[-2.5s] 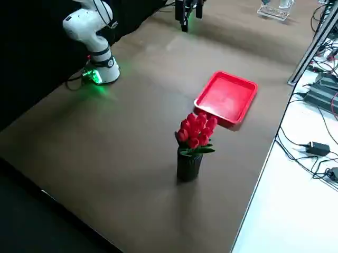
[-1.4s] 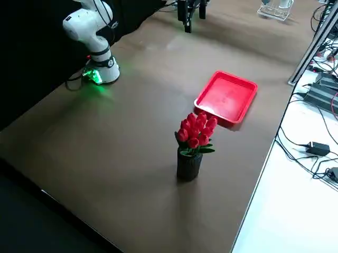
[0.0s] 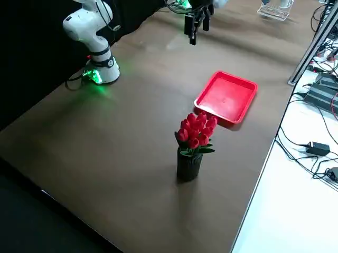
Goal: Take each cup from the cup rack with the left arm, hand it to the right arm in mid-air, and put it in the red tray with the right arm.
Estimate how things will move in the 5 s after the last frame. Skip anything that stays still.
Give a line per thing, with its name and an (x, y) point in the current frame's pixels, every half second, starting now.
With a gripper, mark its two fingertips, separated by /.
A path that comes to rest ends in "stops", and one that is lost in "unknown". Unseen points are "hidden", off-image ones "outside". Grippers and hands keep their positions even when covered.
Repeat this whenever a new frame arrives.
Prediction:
robot's right gripper: (193, 44)/(205, 31) (196, 45)/(207, 32) (200, 49)/(210, 36) (205, 51)/(215, 37) (211, 48)/(219, 33) (216, 38)/(223, 22) (220, 28)/(227, 10) (224, 19)/outside (230, 11)/outside (232, 6)/outside outside

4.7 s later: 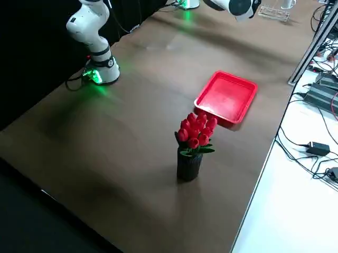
blue cup: hidden hidden hidden hidden hidden hidden hidden hidden (235, 62) (229, 81) (223, 100)
robot's left gripper: outside outside outside outside outside outside outside outside outside/(263, 4) outside outside
robot's right gripper: outside outside outside outside outside outside outside (239, 12)/(241, 10) (234, 55)/(235, 54) (229, 84)/(230, 83) (222, 95)/(223, 94)

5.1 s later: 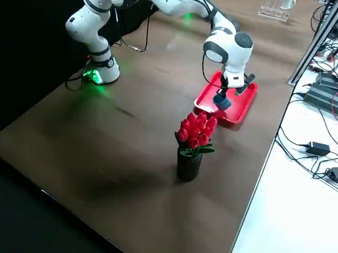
blue cup: (222, 102) (215, 102) stops
robot's right gripper: (221, 95)/(222, 94) (215, 94)/(216, 93) (213, 97)/(217, 93) (215, 98)/(223, 88) (223, 89)/(232, 79) (227, 63)/(236, 52) (226, 43)/(234, 31) (226, 40)/(234, 28) (226, 40)/(234, 28) (226, 38)/(234, 26) (230, 31)/(239, 17)

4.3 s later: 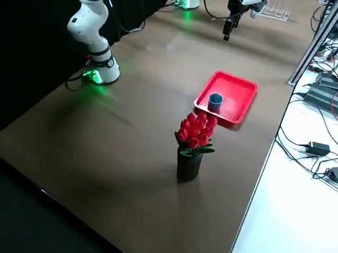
robot's right gripper: (226, 40)/(234, 28) (228, 35)/(236, 22) (234, 22)/(244, 6) (240, 9)/outside outside outside outside outside outside outside outside

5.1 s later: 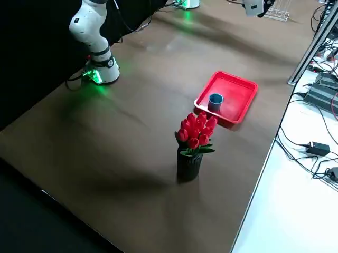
white cup: hidden hidden (242, 44) (244, 56) (247, 69) (245, 78) (239, 83) (233, 88) stops
robot's right gripper: outside (245, 17)/(245, 16) (241, 37)/(240, 35) (242, 54)/(241, 53) (244, 66)/(242, 66) (241, 77)/(239, 77) (232, 83)/(231, 83) (228, 84)/(225, 84) (232, 81)/(221, 79) (237, 74)/(221, 71) (250, 58)/(232, 53)

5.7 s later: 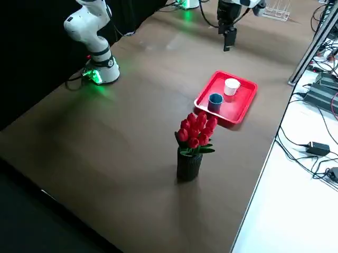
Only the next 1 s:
robot's right gripper: (228, 50)/(222, 35) (206, 23)/(210, 8) (183, 14)/(194, 1)

